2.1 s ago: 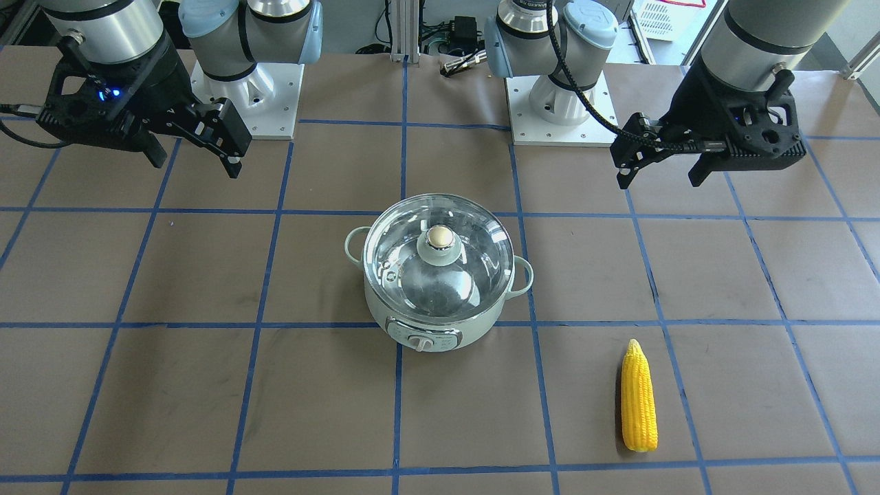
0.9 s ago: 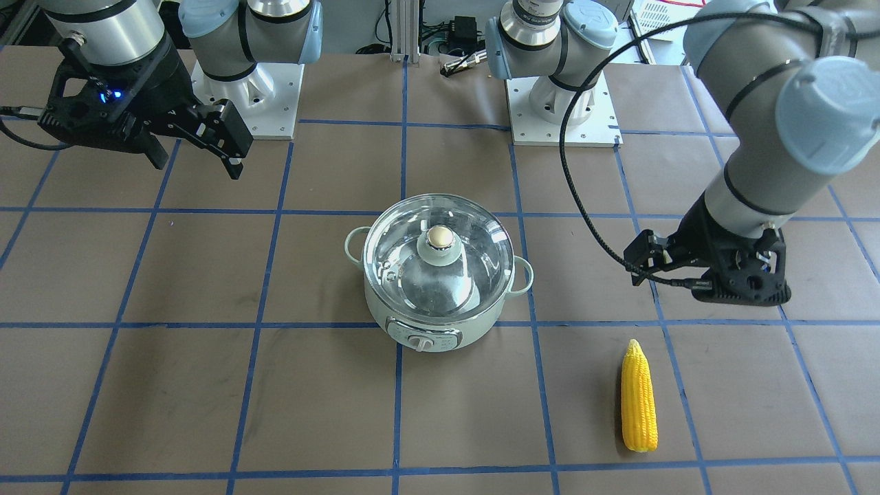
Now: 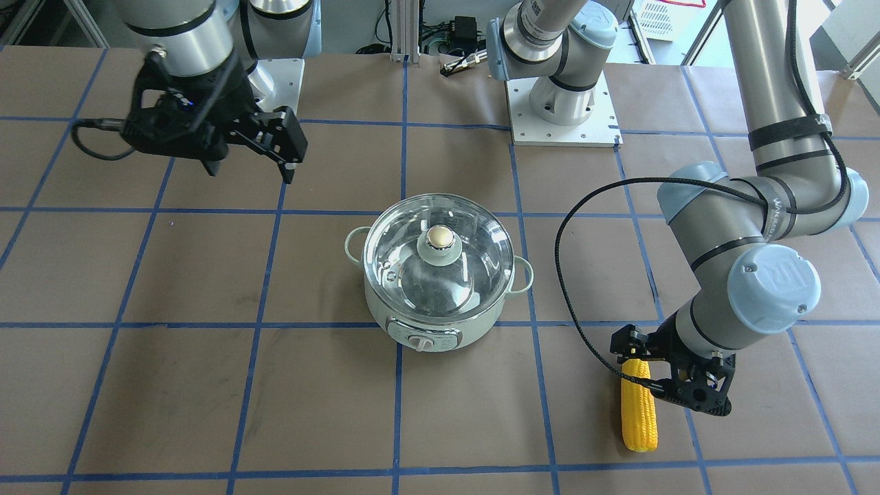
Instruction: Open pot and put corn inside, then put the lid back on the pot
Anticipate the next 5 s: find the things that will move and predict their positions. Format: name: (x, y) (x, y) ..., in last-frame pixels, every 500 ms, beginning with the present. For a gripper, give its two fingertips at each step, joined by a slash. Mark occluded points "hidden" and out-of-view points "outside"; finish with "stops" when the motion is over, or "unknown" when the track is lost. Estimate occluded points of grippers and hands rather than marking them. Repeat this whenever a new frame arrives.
glass pot lid: (439, 254) (439, 254) (439, 254) (439, 254) (433, 253) (372, 240) (312, 226) (268, 216) (248, 211) (238, 208) (238, 208)
yellow corn cob: (638, 396) (636, 396) (635, 396) (634, 396) (635, 390) (648, 345) (661, 299) (634, 264) (553, 245) (492, 239) (457, 249)
robot's left gripper: (678, 373)/(622, 358) (670, 389)/(617, 372) (652, 394)/(602, 378) (641, 393)/(603, 381) (640, 390)/(618, 382) (660, 357)/(635, 349) (672, 298)/(652, 293) (644, 255)/(624, 255) (542, 230)/(522, 229) (479, 214)/(461, 212) (462, 232)/(445, 230)
robot's right gripper: (296, 183)/(227, 173) (429, 231)/(368, 221) (462, 251)/(408, 243) (458, 252)/(412, 245) (449, 252)/(420, 247) (448, 250)/(418, 246) (370, 225)/(335, 220) (260, 195)/(222, 192) (248, 192)/(210, 189) stops

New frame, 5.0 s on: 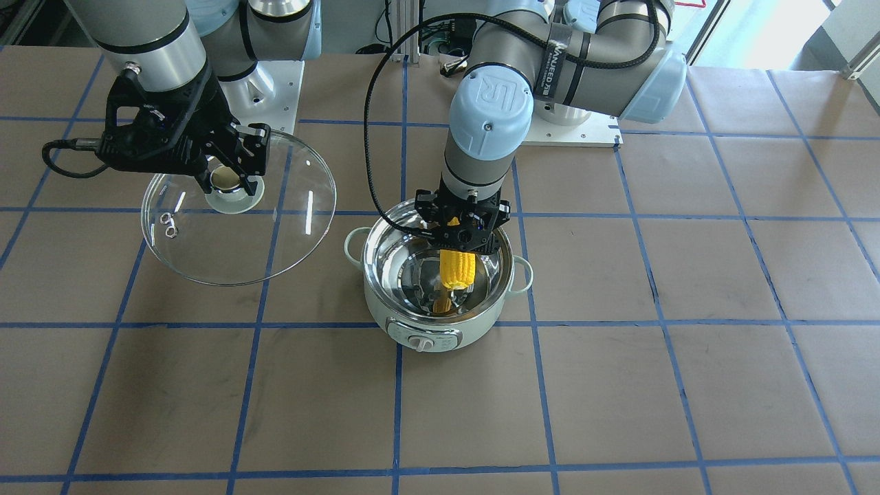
glass pot lid: (238, 208) (239, 208) (239, 208) (240, 207) (249, 207) (273, 208) (328, 221) (400, 240) (440, 251) stops
yellow corn cob: (457, 249) (448, 261) (440, 272) stops
robot's left gripper: (462, 232)/(445, 230) (451, 248)/(435, 245) (453, 259)/(430, 256) (473, 252)/(422, 245) (538, 251)/(479, 245) (658, 249)/(590, 247) (694, 224)/(622, 223) (694, 218)/(621, 217) stops
robot's right gripper: (249, 190)/(211, 188) (249, 190)/(211, 187) (249, 190)/(211, 187) (250, 189)/(213, 186) (251, 189)/(213, 186) (270, 191)/(232, 188) (374, 220)/(341, 214) (448, 238)/(417, 233) (451, 241)/(422, 236) (450, 244)/(420, 239) (452, 249)/(423, 243)

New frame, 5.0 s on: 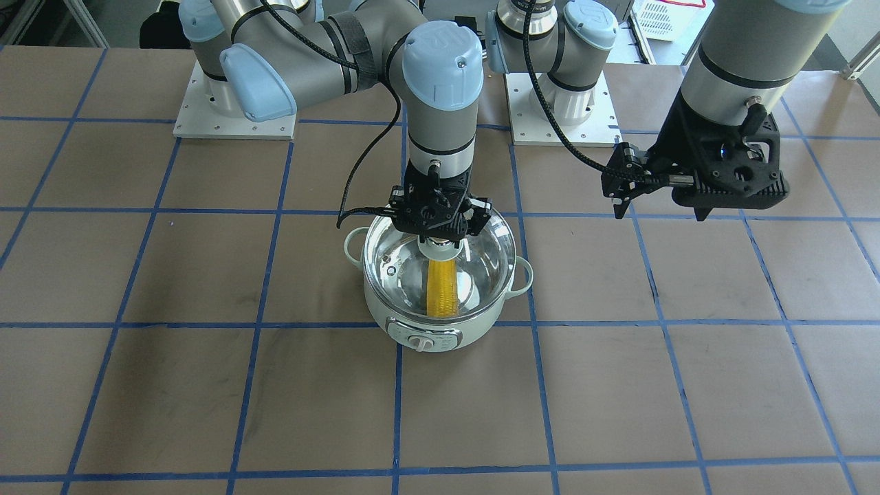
robot's left gripper: (694, 215)/(620, 214) (693, 216)/(620, 215) (691, 216)/(618, 215) (689, 216)/(617, 215) (689, 216)/(617, 215) (687, 216)/(616, 215) (685, 216)/(614, 215) (675, 212)/(606, 213) (667, 205)/(598, 207) (666, 198)/(598, 200) (659, 185)/(592, 186)
robot's right gripper: (452, 249)/(423, 243) (452, 249)/(423, 244) (452, 250)/(422, 244) (450, 251)/(421, 246) (451, 253)/(420, 247) (439, 243)/(379, 232) (321, 206)/(253, 192) (259, 186)/(191, 169) (261, 180)/(192, 164) stops

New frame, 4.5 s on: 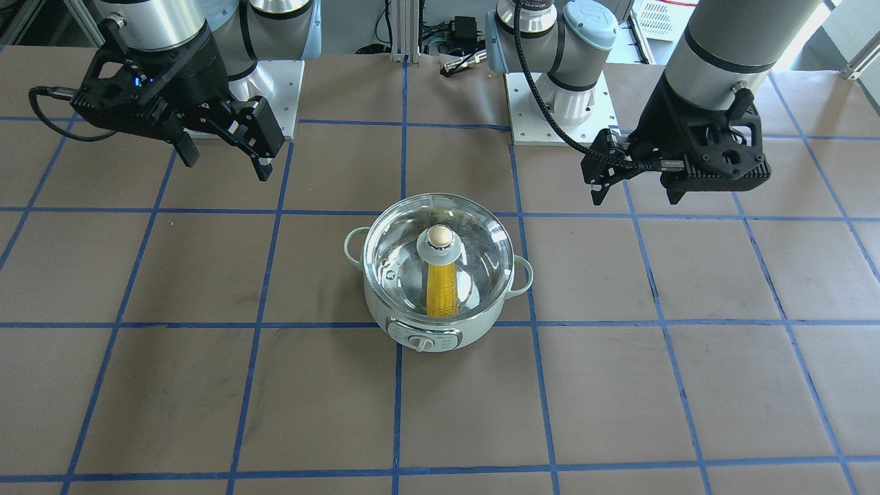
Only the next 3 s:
robot's left gripper: (666, 198)/(597, 199) (659, 185)/(592, 186) stops
robot's right gripper: (263, 178)/(195, 163) (265, 178)/(197, 163) (270, 177)/(202, 163) (270, 178)/(203, 163) (271, 178)/(204, 164) (300, 186)/(233, 175) (304, 183)/(237, 172)

